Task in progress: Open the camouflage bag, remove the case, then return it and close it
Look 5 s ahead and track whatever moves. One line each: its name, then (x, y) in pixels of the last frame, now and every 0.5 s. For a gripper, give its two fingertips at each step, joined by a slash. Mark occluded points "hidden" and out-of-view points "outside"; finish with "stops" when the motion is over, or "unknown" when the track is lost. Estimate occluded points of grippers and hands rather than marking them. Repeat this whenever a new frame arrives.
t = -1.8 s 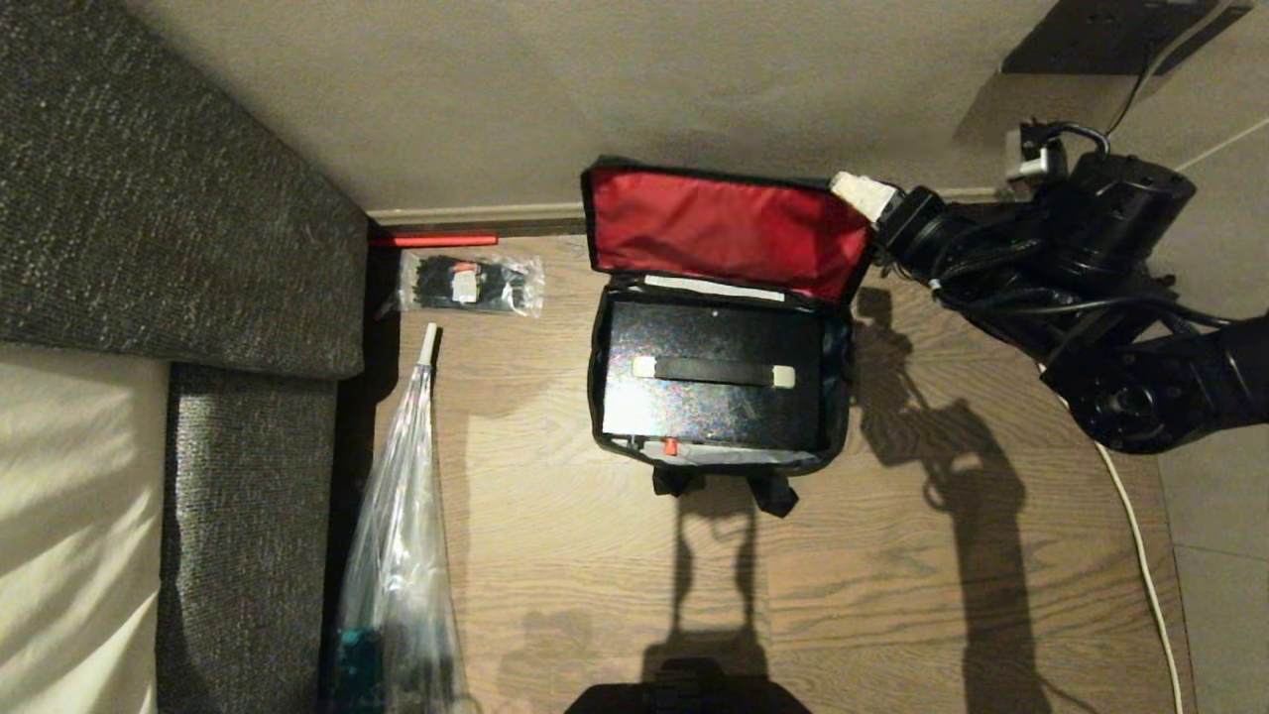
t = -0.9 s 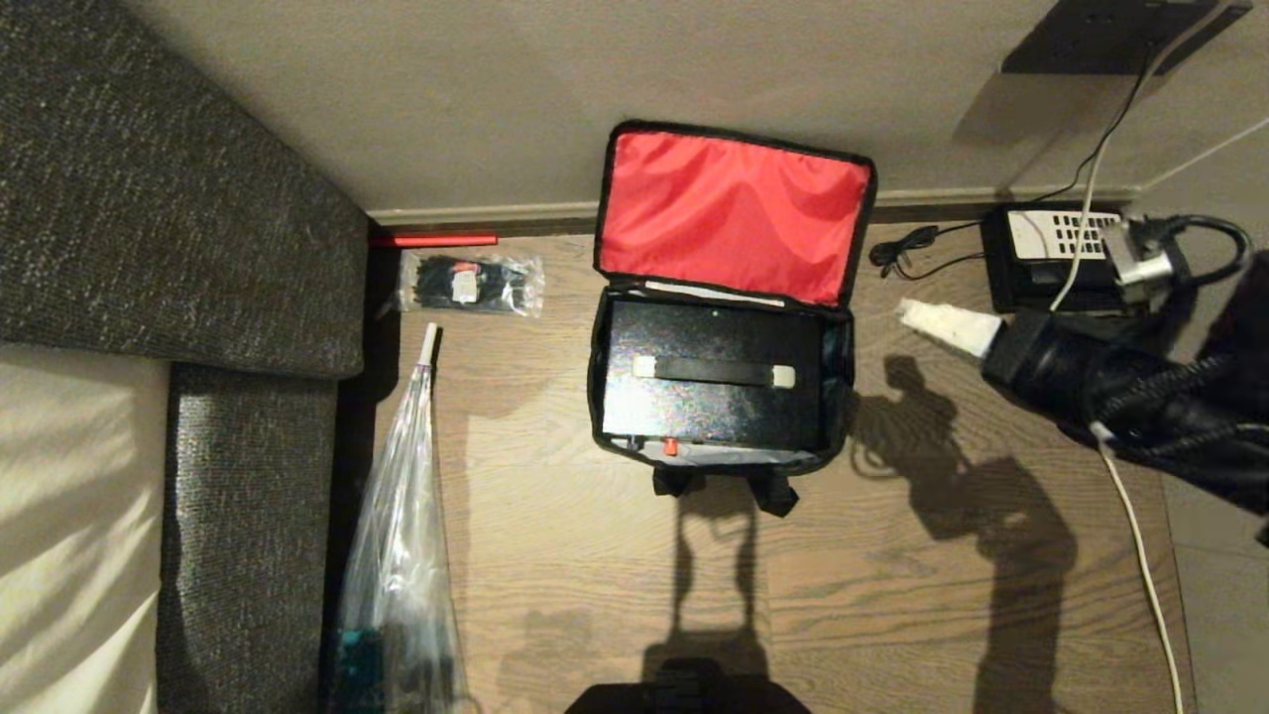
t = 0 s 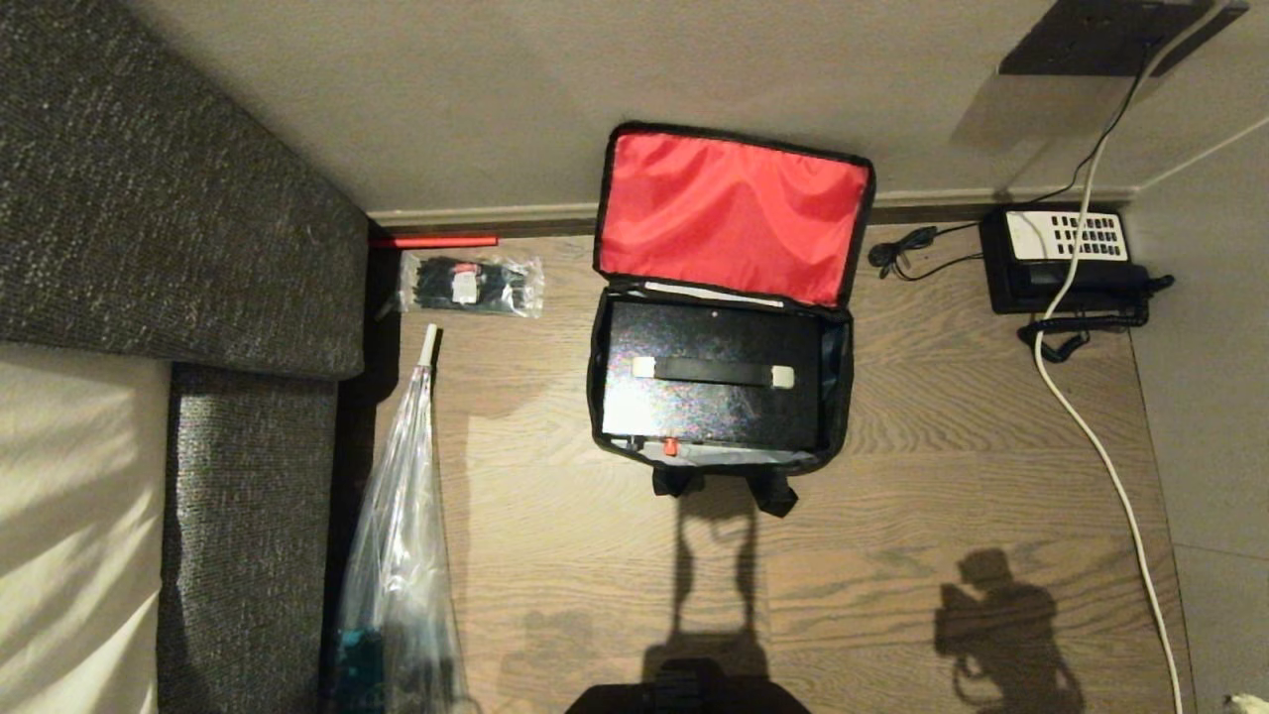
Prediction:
robot's right gripper: (1238, 661)/(1240, 660) outside outside stops

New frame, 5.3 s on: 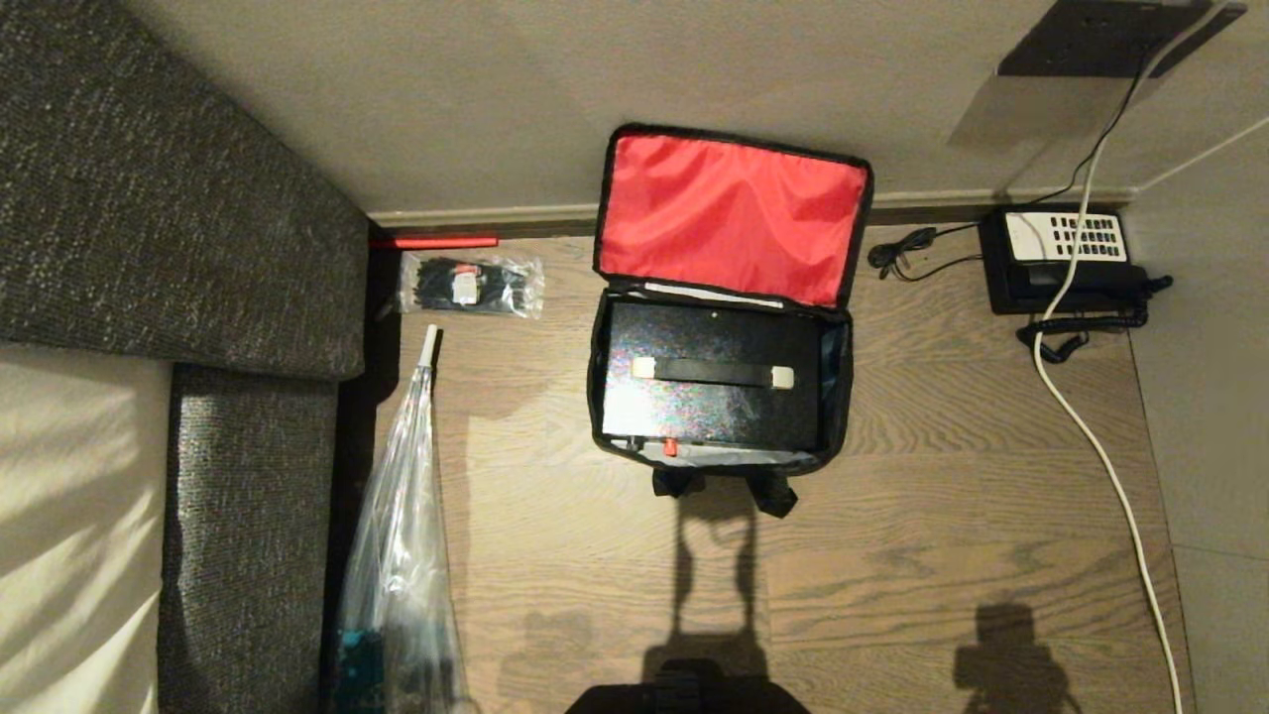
robot's right gripper: outside outside outside outside (1237, 516)/(1240, 516) (886, 388)/(888, 387) (753, 417)/(773, 392) (705, 425)/(741, 363) (716, 396)/(737, 318) (718, 416)/(746, 341) (726, 386)/(757, 312)

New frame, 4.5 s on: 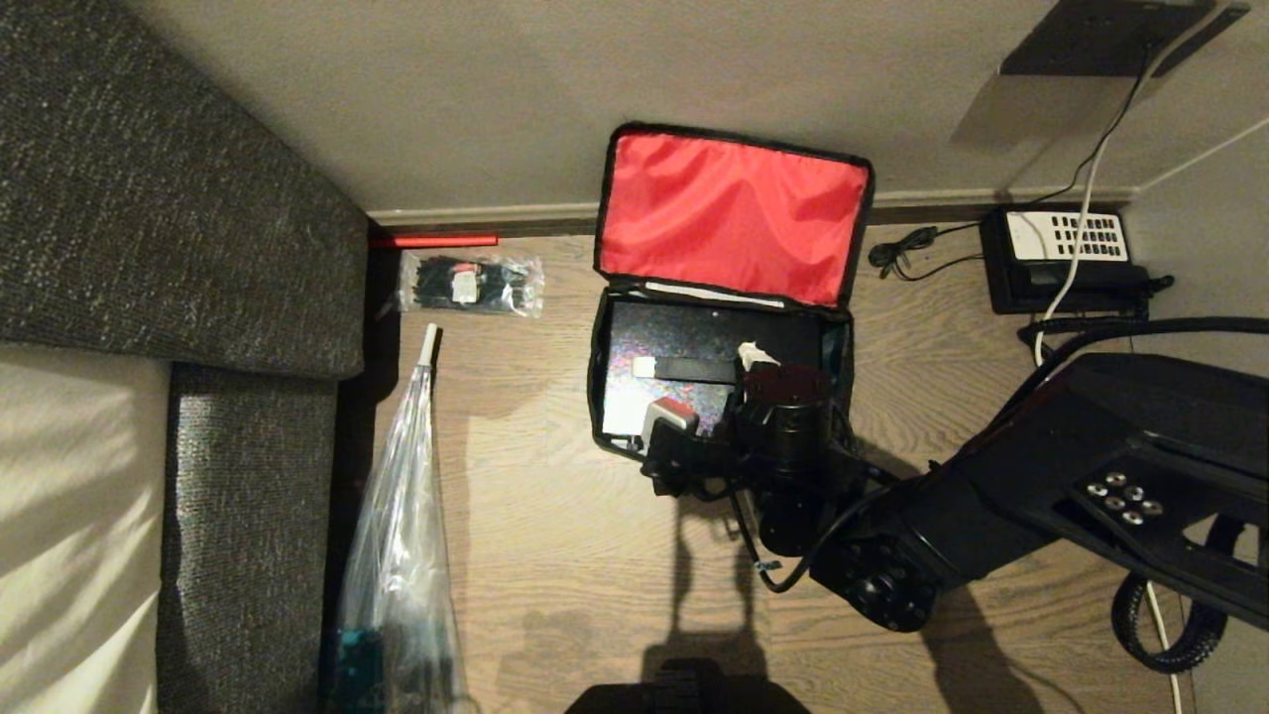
camouflage bag with red-lined lid: (730, 301) (728, 298) (726, 295) (724, 291) (724, 290) (724, 290) (729, 295) (733, 299) (761, 297) (780, 288) (783, 282)
black case with handle: (712, 375) (712, 369) (713, 363) (714, 357) (714, 351) (714, 352) (717, 360) (720, 368) (742, 368) (760, 348) (765, 331)
robot's right gripper: (718, 417)/(745, 341) (726, 386)/(756, 313) (731, 370)/(765, 304) (743, 343)/(781, 282) (740, 339)/(779, 281) (740, 341)/(779, 283) (750, 340)/(766, 315) (758, 346)/(762, 340) (783, 324)/(788, 318) (788, 288)/(794, 281) (794, 273)/(800, 266)

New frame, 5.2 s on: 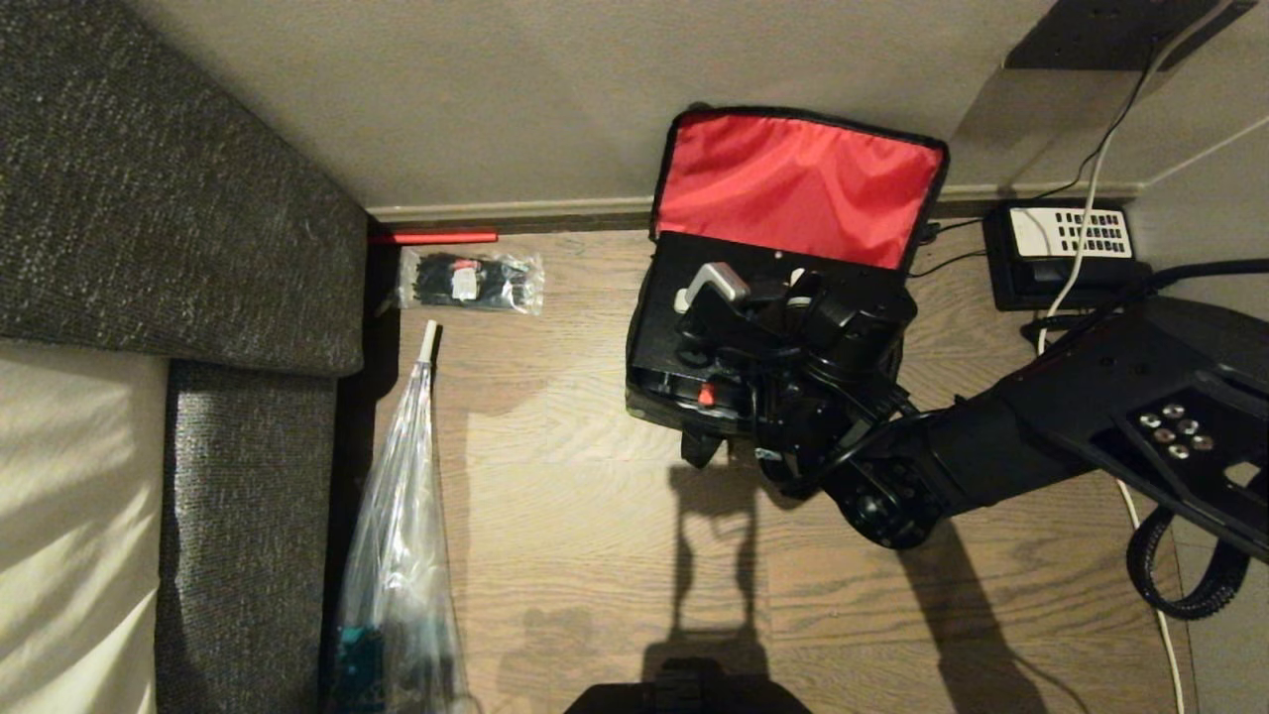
black case with handle: (765, 327) (777, 309) (796, 294) (826, 298) (884, 295) (940, 298) (988, 298) (1027, 295) (1061, 290) (1089, 291) (1100, 301)
robot's right gripper: (797, 261)/(804, 253) (818, 233)/(826, 225) (843, 215)/(852, 205) (886, 208)/(896, 197) (971, 199)/(983, 187) (1058, 206)/(1072, 195) (1122, 207)/(1137, 197) (1179, 201)/(1195, 191) (1228, 191)/(1244, 181) (1261, 193)/outside outside

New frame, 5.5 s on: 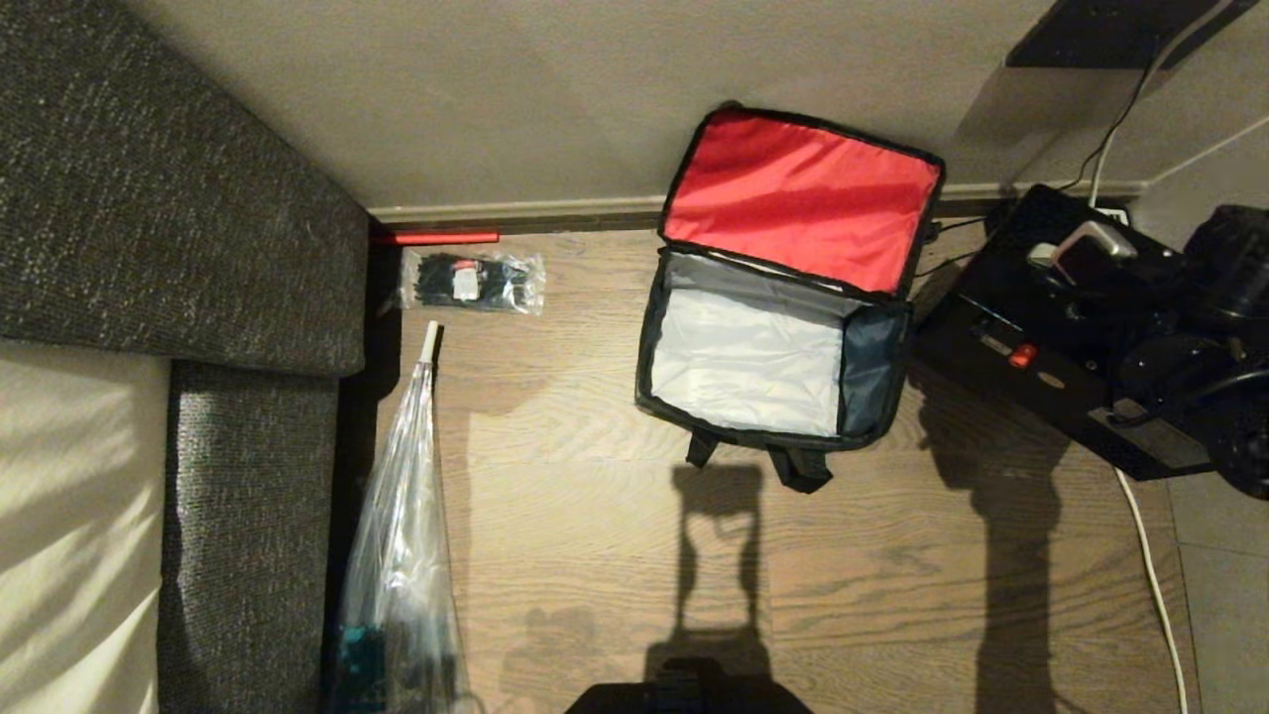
black case with handle: (1071, 331) (1047, 355) (1037, 362) stops
robot's right gripper: (1237, 258)/(1251, 250) (1166, 297)/(1177, 290) (1111, 359)/(1152, 328) (1057, 436)/(1113, 382) (1121, 396)/(1151, 372) outside outside outside outside stops

